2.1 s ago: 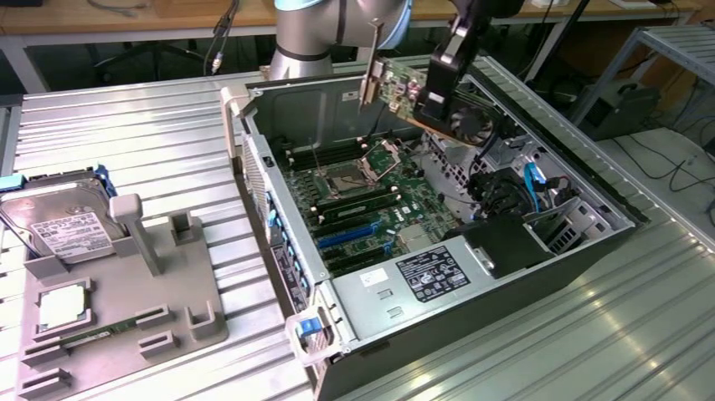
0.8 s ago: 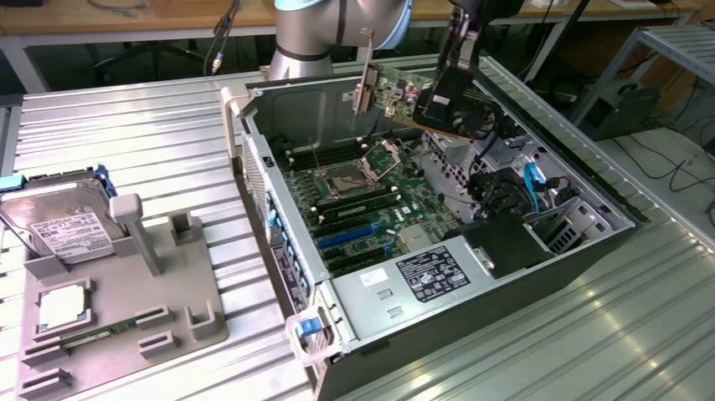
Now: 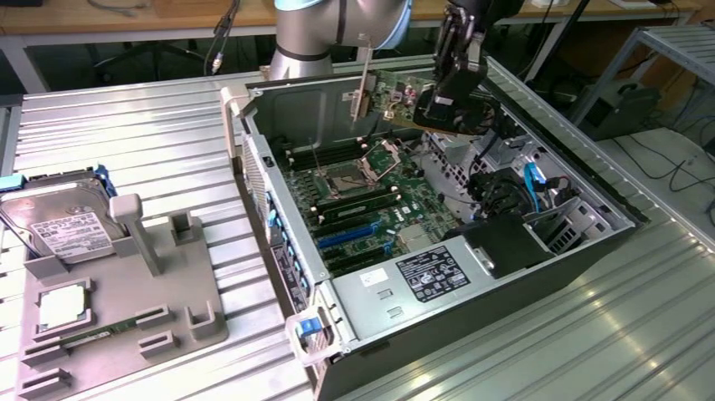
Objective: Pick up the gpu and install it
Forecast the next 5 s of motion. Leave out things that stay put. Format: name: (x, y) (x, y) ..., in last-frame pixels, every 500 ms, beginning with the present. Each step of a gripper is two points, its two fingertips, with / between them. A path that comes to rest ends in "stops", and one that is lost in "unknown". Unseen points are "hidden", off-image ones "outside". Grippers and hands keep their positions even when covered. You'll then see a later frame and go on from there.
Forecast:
graphics card: (428, 104) (428, 104) (427, 105) (426, 106) (425, 107) (425, 108) (425, 108) (423, 110) (421, 113) stops
gripper: (434, 105)/(435, 114) (433, 105)/(435, 115) (432, 105)/(436, 115) (431, 105)/(436, 115) (430, 105)/(437, 115) (429, 106)/(437, 116) (429, 106)/(437, 116) (426, 113)/(434, 122) (424, 117)/(432, 127) stops

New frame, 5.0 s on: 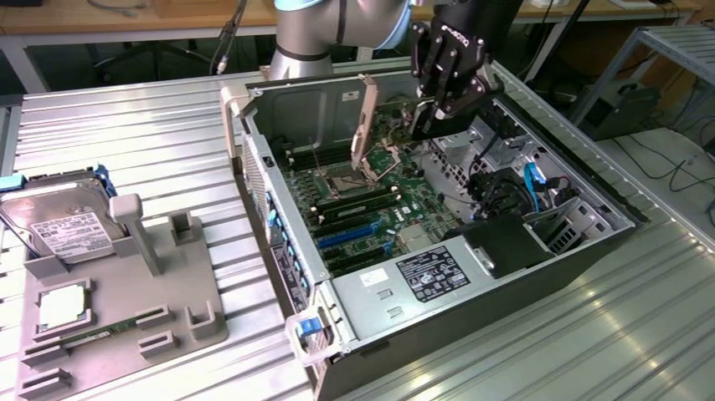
graphics card: (419, 116) (414, 121) (410, 127) (405, 133) (400, 138) (395, 144) (387, 153) (381, 159) (377, 164) (373, 170) (371, 175)
gripper: (422, 118)/(430, 128) (420, 121)/(429, 131) (416, 125)/(425, 135) (406, 132)/(414, 142) (404, 136)/(411, 146) (400, 142)/(407, 152) (391, 149)/(398, 159) (386, 155)/(393, 165) (382, 161)/(389, 171) (378, 167)/(384, 177) (376, 171)/(383, 181)

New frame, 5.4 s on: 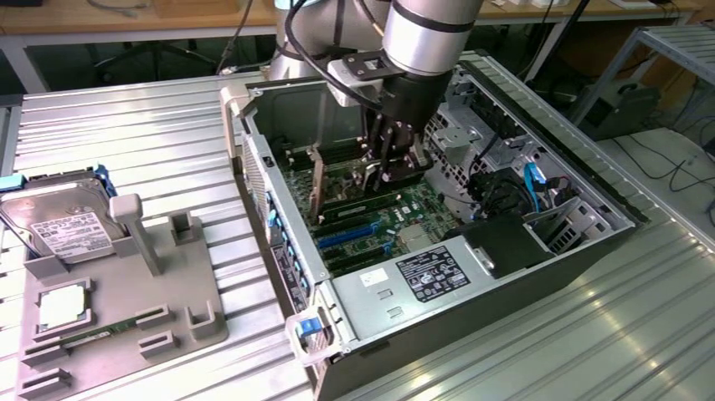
graphics card: (370, 178) (368, 181) (367, 183) (365, 186) (364, 189) (364, 194) (362, 197) (361, 200) (360, 203) stops
gripper: (375, 176)/(381, 186) (374, 178)/(380, 188) (373, 180)/(379, 190) (369, 182)/(375, 192) (369, 185)/(375, 196) (369, 191)/(375, 201) (368, 193)/(374, 203) (365, 195)/(371, 205) (364, 197)/(370, 207) stops

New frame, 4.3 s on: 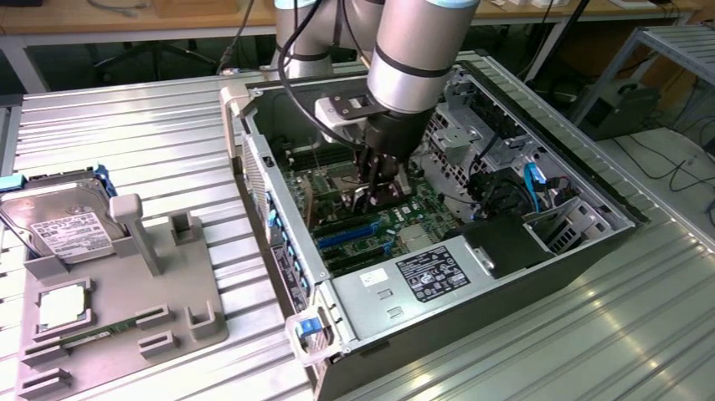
graphics card: (360, 204) (359, 206) (358, 209) (357, 211) (357, 213) (356, 215) (355, 217) (354, 219) stops
gripper: (364, 198)/(370, 208) (363, 200)/(368, 211) (362, 203)/(368, 213) (363, 206)/(368, 216) (362, 208)/(367, 218) (360, 209)/(365, 219) (361, 212)/(366, 223) (358, 214)/(364, 225) (356, 216)/(361, 226) stops

